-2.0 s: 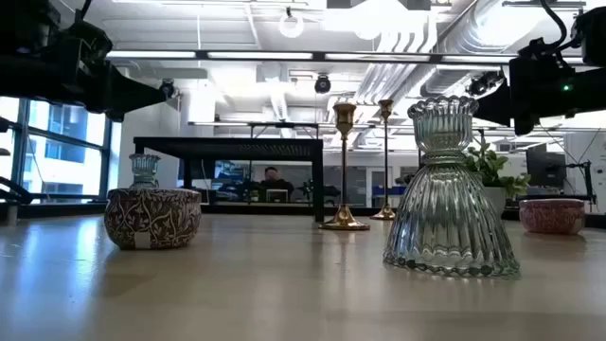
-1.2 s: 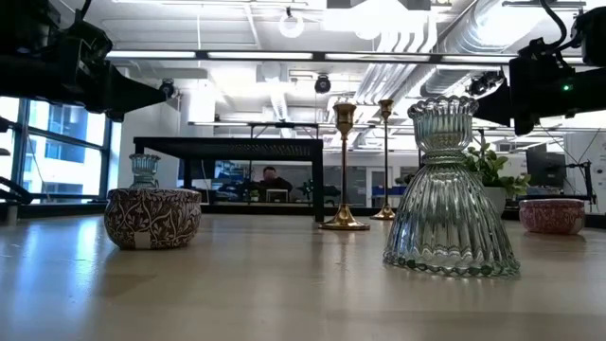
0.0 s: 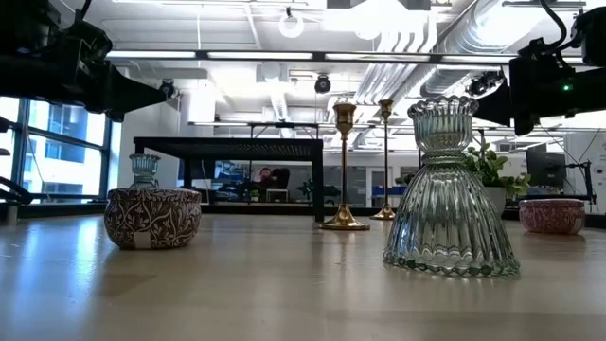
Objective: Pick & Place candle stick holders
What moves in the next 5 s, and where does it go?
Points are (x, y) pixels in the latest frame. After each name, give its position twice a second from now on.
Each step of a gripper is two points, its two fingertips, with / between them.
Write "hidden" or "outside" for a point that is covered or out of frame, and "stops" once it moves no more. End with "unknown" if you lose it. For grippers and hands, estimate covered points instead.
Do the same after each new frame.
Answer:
tall brass candlestick holder: (386, 160) (386, 160) (386, 160) (386, 160) (386, 160) (386, 160) (386, 160) (386, 160) (386, 160) (385, 145) (358, 81)
robot's left gripper: (164, 104)/(164, 104) (164, 103)/(164, 103) (160, 103)/(160, 103) (164, 133)/(164, 133) (187, 115)/(187, 115) (196, 96)/(196, 96) (203, 74)/(203, 74) (204, 69)/(204, 69) (204, 69)/(204, 69) (205, 64)/(205, 64) (202, 77)/(202, 77)
robot's right gripper: (461, 113)/(461, 113) (461, 113)/(461, 113) (461, 113)/(461, 113) (463, 94)/(463, 94) (460, 85)/(460, 85) (441, 90)/(441, 90) (412, 117)/(413, 118) (384, 131)/(395, 136) (367, 135)/(376, 138) (374, 113)/(375, 113) (346, 43)/(347, 43)

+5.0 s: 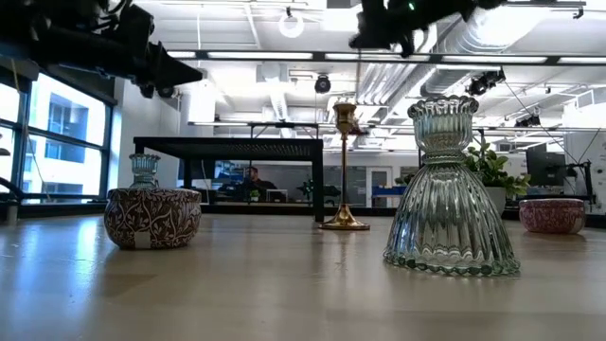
tall brass candlestick holder: (358, 81) (295, 81) (295, 91) (289, 96) (294, 96) (298, 97) (303, 98) stops
robot's left gripper: (202, 77)/(202, 77) (193, 84)/(193, 84) (193, 84)/(193, 84) (193, 87)/(193, 87) (194, 82)/(194, 82) (195, 70)/(195, 70) (195, 73)/(195, 73) (195, 78)/(195, 78) (195, 76)/(195, 76) stops
robot's right gripper: (346, 43)/(347, 43) (287, 50)/(288, 50) (286, 67)/(286, 67) (282, 68)/(282, 69) (290, 52)/(291, 52) (285, 60)/(286, 60) (300, 75)/(300, 75) stops

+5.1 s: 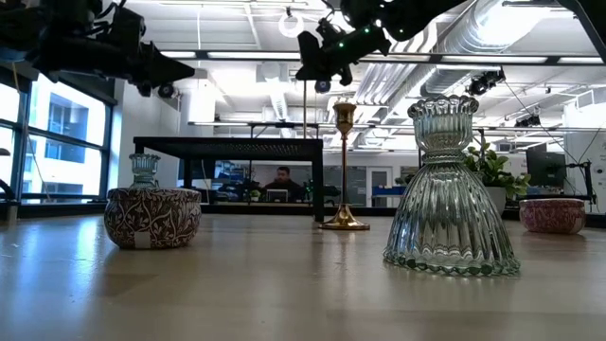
pink patterned candle tin: (552, 216) (552, 216) (552, 216) (552, 216) (552, 216) (552, 216) (552, 216) (552, 216) (552, 216) (550, 216) (524, 216)
robot's left gripper: (195, 71)/(195, 71) (195, 67)/(195, 67) (195, 67)/(195, 67) (195, 65)/(195, 65) (195, 65)/(195, 65) (195, 69)/(195, 69) (197, 62)/(197, 62) (211, 79)/(211, 79) (219, 84)/(219, 84) stops
robot's right gripper: (297, 75)/(298, 76) (295, 78)/(297, 79) (292, 78)/(300, 82) (297, 71)/(308, 78) (325, 68)/(333, 71) (365, 78)/(366, 79) (426, 83)/(426, 83) (503, 119)/(503, 119) (556, 161)/(568, 163) (536, 206)/(567, 203) (515, 213)/(543, 212)

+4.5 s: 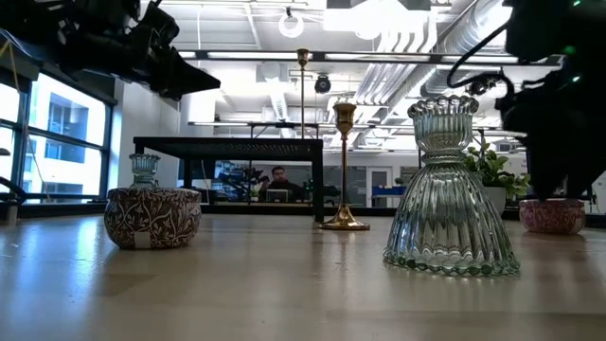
pink patterned candle tin: (552, 216) (526, 216) (499, 216) (477, 216) hidden hidden hidden (417, 138) (355, 133) (292, 128) (262, 128)
robot's right gripper: (538, 203)/(569, 200) (518, 214)/(547, 213) (490, 205)/(512, 207) (475, 221)/(494, 218) (470, 222)/(493, 220) (461, 216)/(479, 215) (452, 200)/(467, 204) (391, 85)/(407, 96) (276, 97)/(293, 107) (257, 118)/(274, 125) (254, 129)/(271, 135)

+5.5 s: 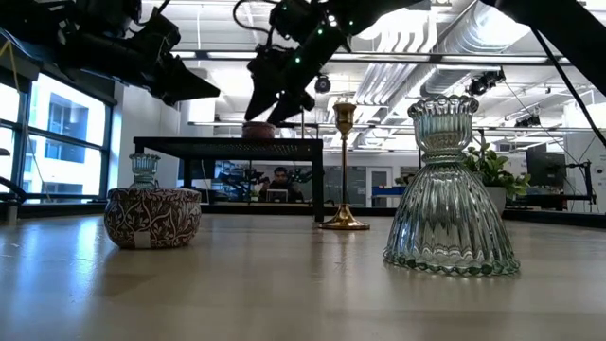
pink patterned candle tin: (259, 131) (259, 131) (259, 131) (259, 131) (259, 131) (258, 131) (257, 130) (269, 132) (281, 133) (285, 134) (287, 134)
robot's left gripper: (219, 93)/(219, 93) (219, 97)/(219, 97) (235, 95)/(235, 95) (245, 106)/(254, 96) (246, 121)/(258, 117) (251, 126)/(262, 122) (249, 135)/(259, 135) (251, 135)/(259, 134) (267, 130)/(274, 129) (267, 126)/(273, 126) (252, 129)/(253, 129)
robot's right gripper: (248, 116)/(266, 123) (305, 71)/(313, 73) (364, 86)/(365, 87) (373, 75)/(373, 75) stops

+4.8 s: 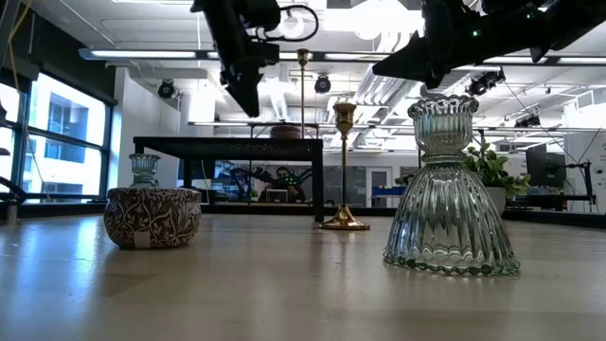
pink patterned candle tin: (285, 134) (290, 134) (295, 134) (301, 135) stops
robot's left gripper: (251, 118)/(255, 118) (264, 135)/(264, 135) (272, 142)/(272, 142) (283, 137)/(283, 137) (287, 130)/(288, 130) (325, 105)/(325, 105) (326, 127)/(326, 127) (321, 128)/(321, 128) (316, 123)/(316, 123) (276, 68)/(276, 68) (211, 50)/(211, 50)
robot's right gripper: (372, 71)/(372, 71) (372, 72)/(372, 72) (372, 72)/(372, 72) (372, 72)/(372, 72) (373, 74)/(373, 74) (372, 72)/(372, 72) (373, 73)/(373, 73) (373, 73)/(373, 73) (373, 73)/(373, 73) (375, 75)/(375, 75) (409, 58)/(409, 59)

